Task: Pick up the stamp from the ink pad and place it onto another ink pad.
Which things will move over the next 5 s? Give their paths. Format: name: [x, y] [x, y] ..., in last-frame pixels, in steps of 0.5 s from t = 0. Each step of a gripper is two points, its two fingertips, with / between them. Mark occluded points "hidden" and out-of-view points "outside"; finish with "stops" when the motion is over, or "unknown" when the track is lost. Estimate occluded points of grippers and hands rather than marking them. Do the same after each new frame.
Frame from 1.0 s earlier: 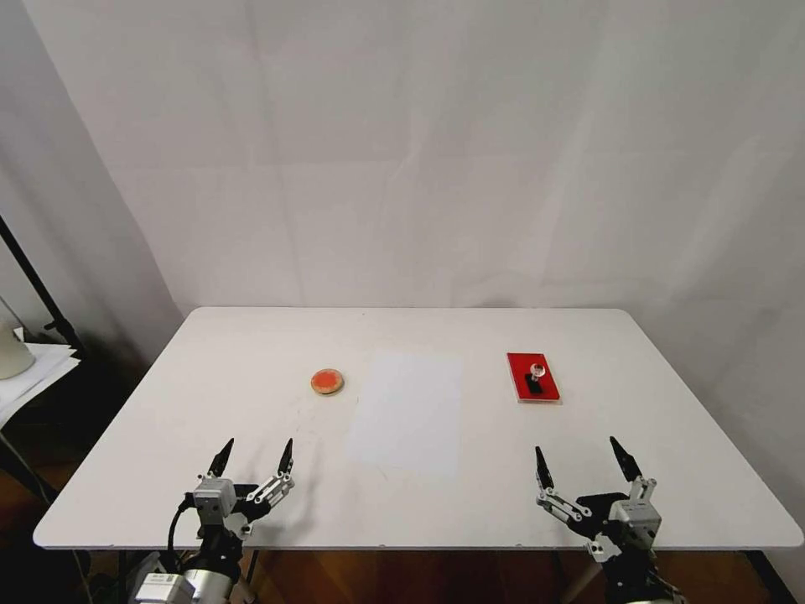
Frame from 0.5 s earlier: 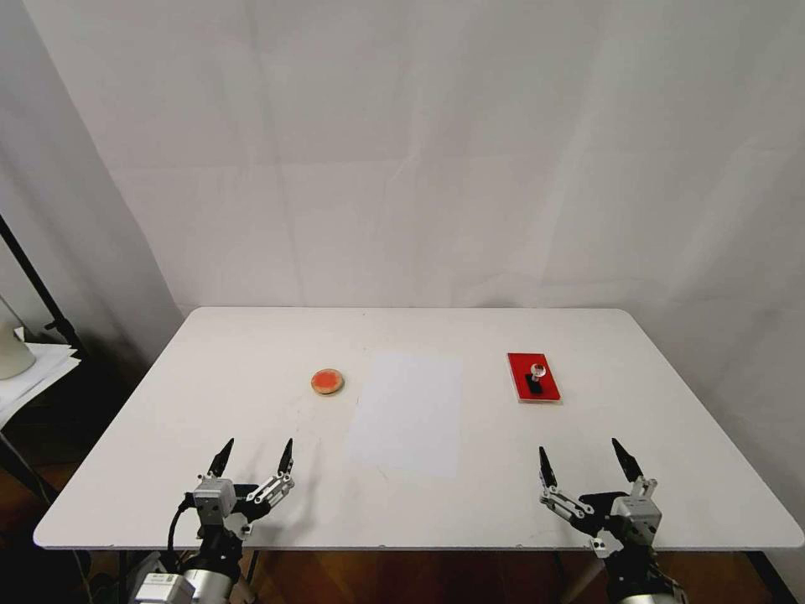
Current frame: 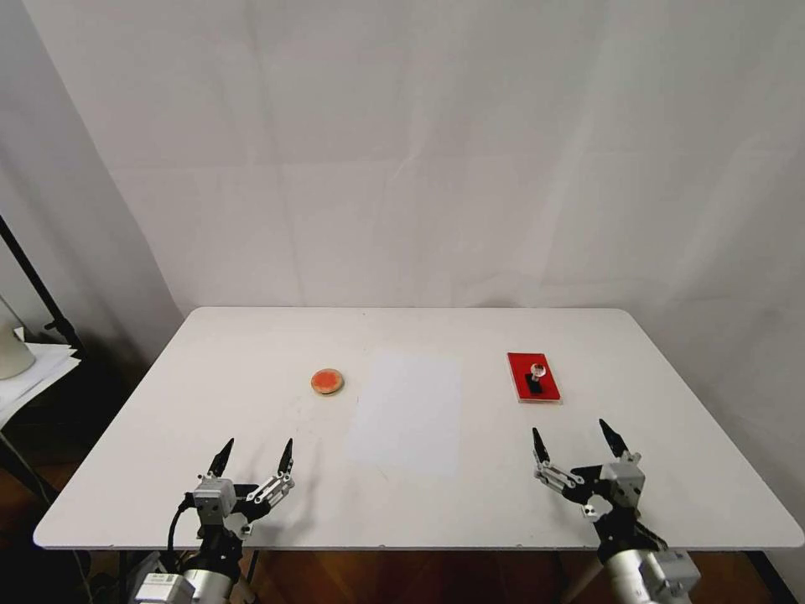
black stamp with clear knob: [536, 379] [536, 379] [536, 379] [536, 379] [535, 378] [498, 358] [450, 347] [408, 351] [367, 355] [341, 361] [325, 368]
robot's right gripper: [605, 424]/[540, 431] [576, 383]/[525, 390] [565, 371]/[520, 374] [548, 371]/[525, 372] [538, 374]/[534, 375] [527, 341]/[522, 342] [420, 368]/[417, 370] [418, 382]/[415, 383] [385, 349]/[381, 351] [320, 353]/[316, 356] [320, 361]/[317, 364]

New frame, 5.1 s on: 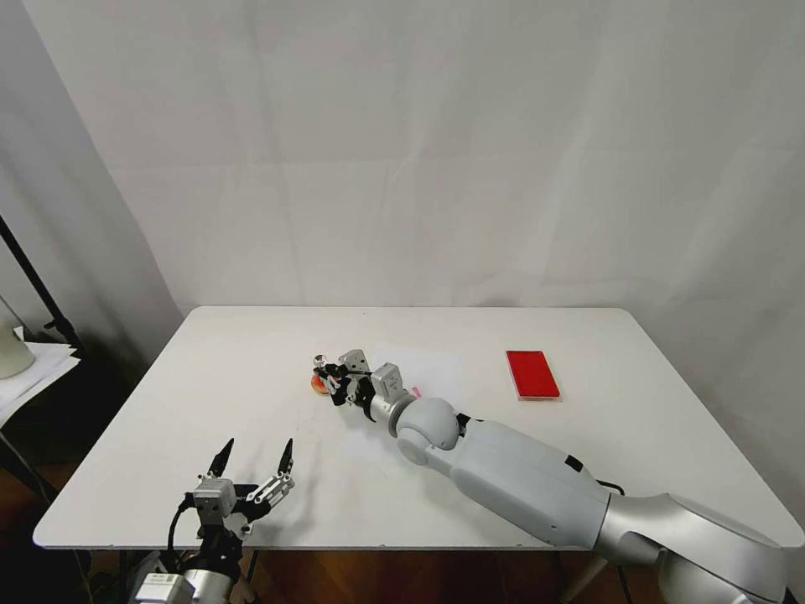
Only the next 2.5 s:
robot's right gripper: [321, 362]/[317, 365] [321, 367]/[317, 370] [329, 358]/[303, 375] [362, 353]/[323, 389] [504, 337]/[458, 376] [637, 403]/[566, 409]

